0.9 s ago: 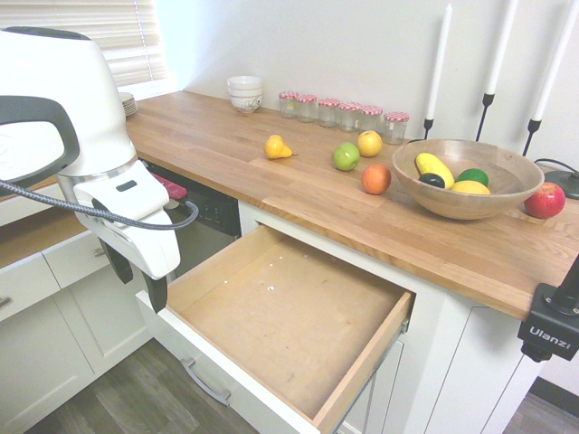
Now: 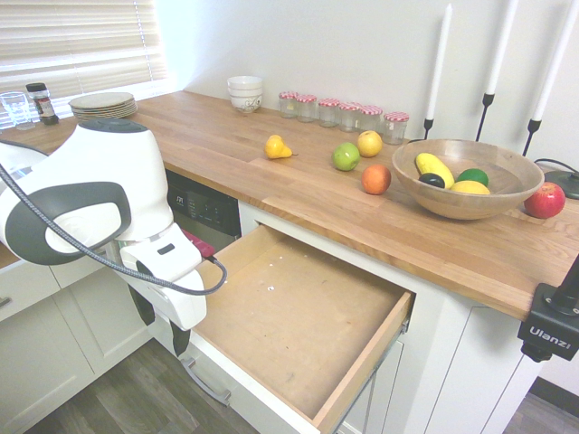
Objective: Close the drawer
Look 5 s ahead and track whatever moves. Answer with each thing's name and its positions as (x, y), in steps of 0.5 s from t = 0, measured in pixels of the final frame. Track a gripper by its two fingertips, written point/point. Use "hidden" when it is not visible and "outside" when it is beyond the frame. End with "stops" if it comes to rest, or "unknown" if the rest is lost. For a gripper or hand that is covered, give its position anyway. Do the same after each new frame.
white wooden drawer with metal handle: (277, 327) (278, 326) (280, 325) (282, 322) (284, 320) (286, 318) (299, 305) (312, 292) (326, 279) (338, 268) (346, 260)
gripper: (188, 357)/(160, 331) (198, 402)/(172, 373) (222, 407)/(194, 382) (226, 401)/(199, 377) (223, 394)/(204, 377) (217, 386)/(211, 380) (218, 380)/(218, 380) (238, 361)/(238, 361) (274, 329)/(274, 329) (291, 312)/(291, 312) (303, 298)/(303, 298)

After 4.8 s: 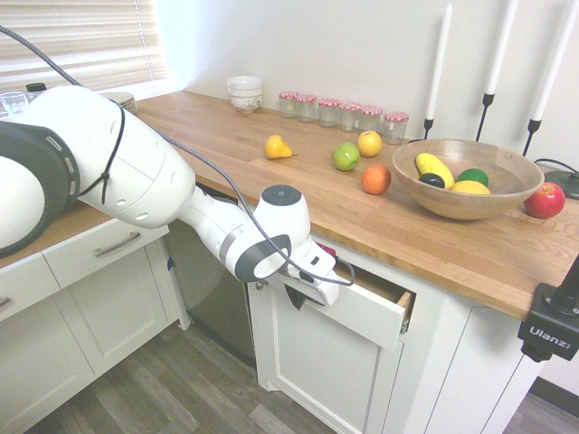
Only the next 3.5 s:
gripper: (300, 304)/(300, 304) (307, 292)/(307, 292) (306, 291)/(306, 291) (295, 320)/(295, 320) (256, 328)/(256, 328) (224, 339)/(224, 339) (229, 338)/(218, 330) (231, 340)/(207, 322)

